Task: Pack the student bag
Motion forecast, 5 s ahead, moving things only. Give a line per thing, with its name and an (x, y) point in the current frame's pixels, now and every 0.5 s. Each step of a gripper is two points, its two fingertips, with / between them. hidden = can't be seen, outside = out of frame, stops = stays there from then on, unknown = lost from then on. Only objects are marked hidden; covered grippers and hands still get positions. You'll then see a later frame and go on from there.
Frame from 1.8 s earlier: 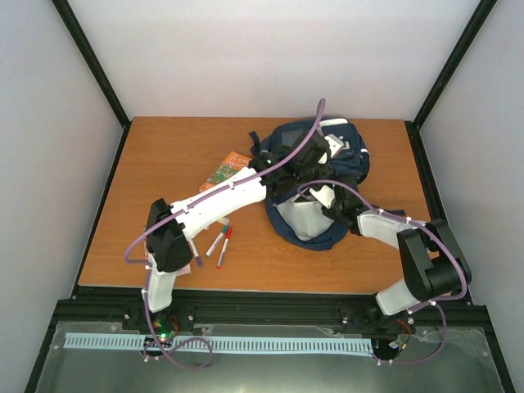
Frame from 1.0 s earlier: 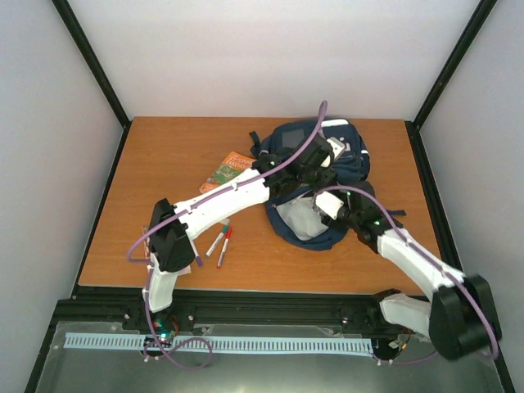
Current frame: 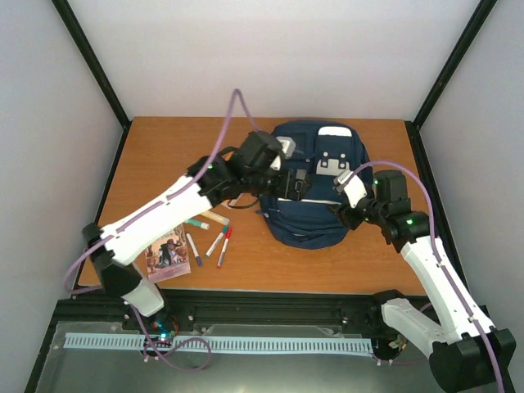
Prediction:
navy blue backpack: (314, 183) (314, 183) (314, 183) (314, 183) (314, 183) (314, 183) (329, 187) stops
robot's left gripper: (280, 180)/(311, 186) (272, 166)/(305, 150) (286, 163)/(317, 147) (210, 188)/(242, 184) (215, 182)/(234, 180) (260, 160)/(262, 160) (282, 164)/(291, 163) (226, 156)/(247, 151) (211, 174)/(234, 166) (206, 176)/(229, 170) (210, 181)/(230, 175)
robot's right gripper: (328, 207)/(342, 193) (334, 204)/(350, 192) (333, 204)/(348, 192) (329, 206)/(344, 193) (322, 216)/(333, 204) stops

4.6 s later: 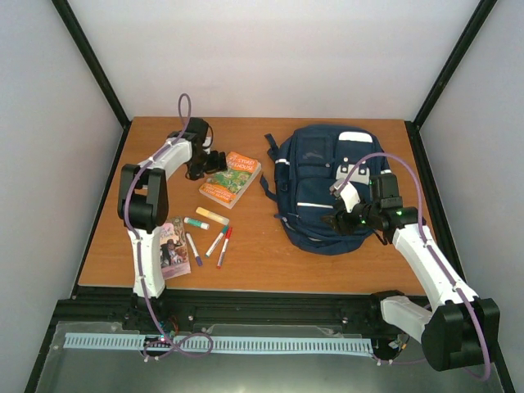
orange Treehouse paperback book: (231, 179) (234, 179) (246, 179) (246, 179) (246, 179) (246, 179) (246, 179) (238, 194) (241, 204) stops
red-capped marker: (224, 247) (224, 247) (224, 247) (224, 247) (224, 247) (224, 247) (224, 247) (224, 247) (225, 257) stops
green-capped marker: (217, 242) (217, 242) (217, 242) (217, 242) (217, 242) (217, 242) (217, 242) (213, 248) (211, 253) stops
robot's left gripper: (205, 176)/(227, 170) (211, 182)/(231, 177) (227, 202)/(249, 198) (207, 191)/(235, 188) (196, 190)/(225, 185) (178, 195)/(208, 188) (191, 192)/(216, 183) (206, 193)/(228, 182) (203, 204)/(224, 192) (210, 209)/(227, 198) (212, 213)/(229, 201)
robot's right gripper: (322, 219)/(334, 207) (321, 219)/(332, 207) (319, 221)/(329, 210) (293, 193)/(301, 182) (261, 179)/(270, 172) (257, 178)/(266, 173) (258, 180)/(262, 178) (253, 192)/(256, 190) (256, 201)/(263, 198) (255, 203)/(259, 201) (257, 203)/(258, 203)

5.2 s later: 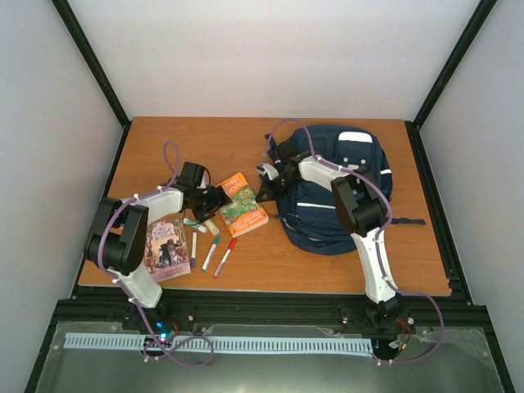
orange Treehouse paperback book: (242, 205) (244, 200) (248, 191) (247, 197) (247, 194) (248, 189) (249, 183) (290, 174) (317, 180) stops
robot's left gripper: (215, 214)/(232, 202) (225, 205)/(239, 194) (242, 191)/(249, 184) (236, 205)/(246, 195) (237, 203)/(240, 200) (230, 204)/(234, 202) (236, 193)/(239, 192) (288, 181)/(291, 182) (304, 184)/(305, 185) (299, 185)/(301, 186) (299, 183)/(301, 184)
robot's right gripper: (258, 203)/(258, 202) (261, 201)/(261, 201) (263, 201)/(263, 201) (263, 201)/(263, 201) (263, 200)/(265, 199) (297, 170)/(305, 166) (326, 186)/(348, 172) (317, 194)/(330, 179) (320, 195)/(324, 181) (324, 196)/(324, 184) (329, 194)/(328, 183)

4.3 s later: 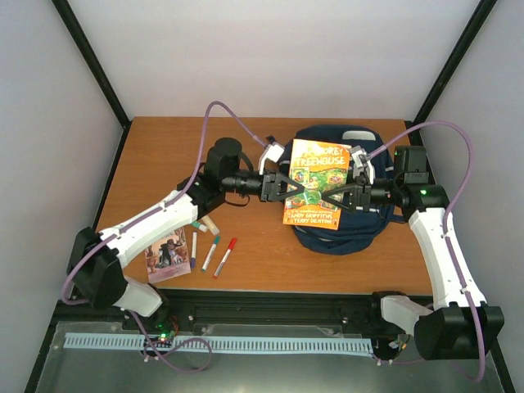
navy blue backpack: (336, 188) (336, 188) (336, 188) (336, 188) (336, 188) (336, 188) (331, 188) (304, 187) (297, 187) stops
orange Treehouse paperback book: (317, 183) (316, 182) (316, 181) (320, 183) (339, 192) (348, 196) (350, 195) (352, 194) (360, 192) (379, 191) (385, 191)
robot's left gripper: (301, 186)/(302, 188) (300, 183)/(302, 185) (298, 182)/(301, 184) (295, 179)/(304, 184) (267, 180)/(281, 178) (275, 183)/(285, 181) (280, 184)/(280, 184) (240, 182)/(242, 180) (245, 175)/(261, 175) (304, 217)/(312, 226) (313, 227)/(319, 241)
robot's right gripper: (323, 195)/(323, 185) (327, 196)/(327, 184) (331, 189)/(330, 183) (333, 186)/(333, 184) (350, 203)/(353, 201) (357, 202)/(361, 200) (359, 202)/(363, 199) (360, 201)/(364, 199) (368, 198)/(372, 197) (385, 197)/(391, 197) (389, 198)/(395, 198)

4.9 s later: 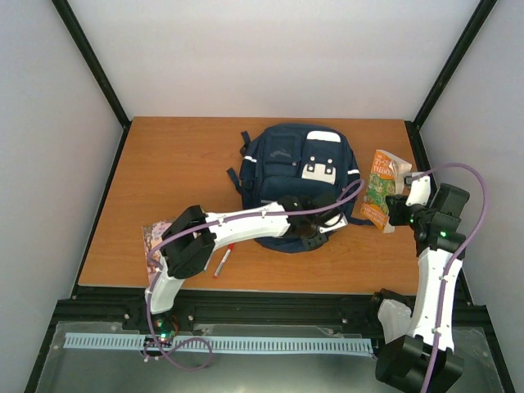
orange Treehouse paperback book: (386, 191) (384, 190) (382, 189) (373, 196) (361, 208) (348, 216) (336, 215) (324, 214) (320, 209) (315, 204) (308, 202)
robot's left gripper: (314, 228)/(319, 241) (313, 228)/(317, 239) (319, 220)/(319, 222) (320, 181)/(321, 182) (316, 168)/(317, 169) (316, 168)/(317, 169) (317, 170)/(318, 171) (319, 169)/(320, 170) (320, 170)/(321, 171) (320, 170)/(321, 171) (316, 176)/(317, 177)
robot's right gripper: (389, 198)/(394, 198) (391, 198)/(396, 198) (389, 198)/(394, 198) (382, 182)/(386, 183) (370, 199)/(373, 201) (358, 221)/(360, 224) (343, 221)/(346, 224) (335, 214)/(337, 217) (323, 203)/(324, 205) (322, 199)/(328, 204) (332, 200)/(342, 201)

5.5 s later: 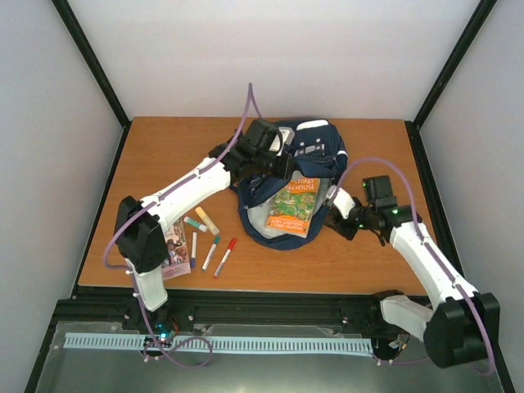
orange Treehouse paperback book: (295, 205) (293, 203) (292, 197) (291, 190) (291, 186) (293, 177) (294, 173) (294, 170) hidden hidden hidden
robot's left gripper: (292, 166)/(293, 166) (294, 169)/(295, 169) (296, 169)/(297, 169) (297, 169)/(298, 169) (297, 169)/(298, 169) (298, 169)/(299, 169) (298, 169)/(299, 169) (300, 172)/(301, 172) (301, 188)/(303, 188) (286, 205)/(304, 208) (230, 170)/(253, 161)
robot's right gripper: (324, 223)/(329, 215) (299, 235)/(301, 220) (296, 232)/(296, 217) (295, 218)/(294, 205) (289, 218)/(288, 205) (289, 201)/(288, 192) (293, 196)/(292, 185) (314, 212)/(319, 196) (329, 200)/(344, 187) (329, 204)/(344, 191) (330, 205)/(346, 191)

